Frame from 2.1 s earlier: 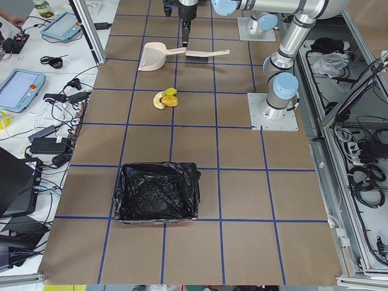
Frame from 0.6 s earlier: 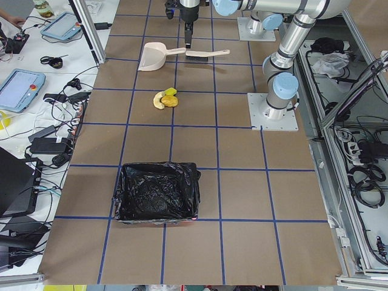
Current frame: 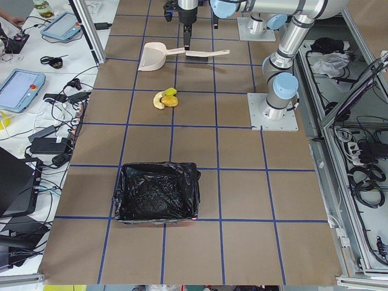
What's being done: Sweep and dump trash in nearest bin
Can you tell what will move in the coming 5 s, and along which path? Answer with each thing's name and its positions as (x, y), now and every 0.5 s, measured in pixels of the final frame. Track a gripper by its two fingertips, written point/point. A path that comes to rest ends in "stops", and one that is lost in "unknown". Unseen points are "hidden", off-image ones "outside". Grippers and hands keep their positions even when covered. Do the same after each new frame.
robot's left gripper: (187, 50)/(188, 37) (186, 51)/(187, 38) (181, 51)/(182, 38) (168, 48)/(169, 35) (161, 45)/(163, 33) (162, 47)/(164, 37) (167, 51)/(170, 41) (172, 54)/(176, 45) (176, 55)/(180, 46) (179, 56)/(181, 49) (179, 54)/(180, 50)
robot's right gripper: (215, 26)/(215, 16) (217, 34)/(218, 25) (218, 38)/(220, 29) (221, 51)/(222, 41) (223, 56)/(224, 47) (223, 56)/(223, 51) stops

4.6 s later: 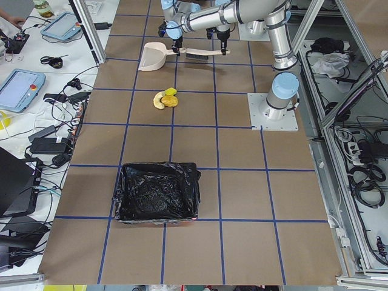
beige dustpan: (156, 56) (148, 54) (139, 52) (139, 63) (148, 89) (156, 115) (158, 123) stops
beige hand brush with black bristles: (204, 53) (203, 52) (203, 51) (198, 54) (190, 60) (182, 67) (180, 75) (180, 84) (181, 92) (180, 97) (177, 100)
robot's left gripper: (179, 56)/(181, 50) (178, 53)/(179, 50) (167, 50)/(169, 47) (157, 64)/(160, 60) (156, 98)/(162, 94) (158, 133)/(166, 131) (156, 146)/(163, 146) (153, 147)/(160, 147) (150, 142)/(157, 142) stops
robot's right gripper: (223, 54)/(224, 52) (224, 55)/(224, 52) (224, 55)/(224, 52) (218, 56)/(219, 54) (205, 65)/(208, 62) (194, 77)/(197, 75) (195, 84)/(198, 82) (195, 92)/(199, 90) (200, 101)/(204, 98) (202, 101)/(205, 99) (200, 104)/(202, 101)

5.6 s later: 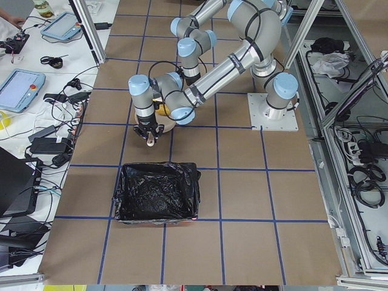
beige hand brush with black bristles: (173, 102) (175, 101) (174, 99) (168, 94) (162, 89) (165, 95) (169, 101) (170, 91) (170, 82) (171, 72) (176, 49)
orange potato-like lump: (163, 110) (164, 116) (164, 120) (164, 120) (164, 120) (164, 120) (164, 120) (164, 120) (164, 120) (164, 120) (166, 113)
yellow sponge piece: (161, 107) (158, 111) (155, 114) (155, 114) (155, 114) (155, 115) (155, 117) (156, 118) (156, 120) (156, 120) (157, 114)
robot's left gripper: (149, 142)/(156, 142) (149, 142)/(156, 142) (149, 142)/(155, 142) (149, 142)/(156, 142) (149, 142)/(156, 142) (149, 142)/(156, 142) (149, 142)/(156, 142) (149, 142)/(156, 142) (149, 142)/(156, 142) (149, 141)/(155, 141) (150, 133)/(156, 133)
robot's right gripper: (197, 104)/(199, 101) (199, 103)/(198, 100) (203, 95)/(202, 92) (188, 83)/(188, 80) (173, 89)/(174, 86) (175, 95)/(176, 92) (188, 101)/(187, 98) (196, 101)/(194, 99) (196, 94)/(194, 91) (190, 65)/(189, 62) (198, 43)/(198, 40)

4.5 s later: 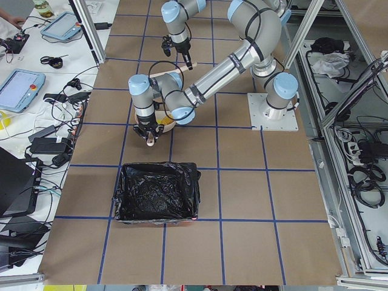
beige dustpan: (155, 123) (154, 116) (150, 121) (146, 129) (142, 136) (150, 161) (159, 188) (158, 197) (157, 205) (158, 206) (160, 203)
beige hand brush with black bristles: (171, 73) (175, 51) (182, 43) (188, 37) (195, 31) (196, 30) (196, 32) (197, 38) (197, 44) (197, 49) (197, 53)
pale curved bread piece: hidden hidden hidden hidden (127, 129) (134, 155) (142, 183) (143, 186) (144, 189) (141, 190) (136, 188)
orange potato-like lump: (164, 120) (166, 113) hidden hidden hidden hidden (175, 173) (174, 180) (172, 188) (166, 188) (157, 184)
yellow sponge piece: (156, 121) (157, 115) (154, 121) (151, 130) (148, 138) (158, 164) (168, 190) (168, 195) (167, 199) (170, 198) (175, 192)
robot's left gripper: (149, 141)/(155, 141) (150, 134)/(156, 134) (152, 128)/(158, 127) (153, 138)/(160, 136) (163, 162)/(170, 158) (184, 192)/(190, 186) (194, 214)/(200, 208) (194, 229)/(200, 222) (190, 227)/(197, 220) (186, 225)/(193, 219) (180, 222)/(189, 217)
robot's right gripper: (190, 67)/(189, 64) (197, 44)/(197, 40) (206, 34)/(206, 31) (210, 29)/(210, 26) (214, 28)/(214, 25) (214, 29)/(213, 26) (214, 30)/(214, 27) (214, 30)/(214, 28) (216, 40)/(216, 38) (215, 54)/(214, 51) (216, 56)/(216, 53)

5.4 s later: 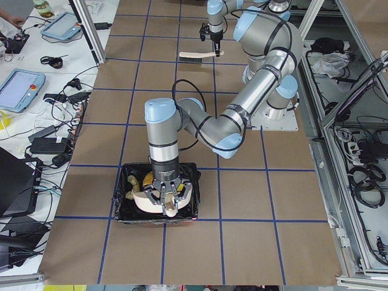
beige dustpan: (161, 199) (151, 201) (142, 202) (134, 187) (128, 152) (125, 113) (133, 89) (141, 66) (146, 52) (149, 49) (152, 50)
yellow sponge piece: (179, 187) (171, 197) (163, 207) (158, 208) stops
robot's left gripper: (168, 216)/(178, 213) (154, 214)/(165, 214) (136, 210)/(147, 211) (124, 196)/(135, 198) (128, 154)/(139, 155) (136, 108)/(144, 106) (150, 78)/(155, 75) (163, 56)/(166, 52) (171, 48)/(173, 44) (173, 48)/(174, 44) (176, 51)/(177, 48)
robot's right gripper: (217, 56)/(217, 53) (218, 57)/(218, 54) (219, 57)/(219, 54) (220, 57)/(220, 54) (219, 58)/(219, 52) (217, 56)/(217, 47) (208, 38)/(207, 28) (199, 10)/(197, 1) outside outside outside

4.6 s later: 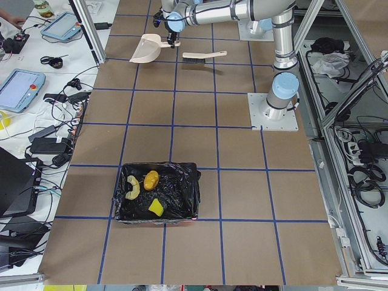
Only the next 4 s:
beige dustpan: (150, 49) (152, 51) (155, 53) (157, 55) stops
robot's left gripper: (173, 48)/(175, 45) (176, 52)/(178, 48) (178, 53)/(179, 49) (180, 53)/(180, 49) (181, 53)/(181, 49) (180, 52)/(181, 43) (172, 48)/(173, 37) (163, 49)/(163, 36) (170, 48)/(170, 34)

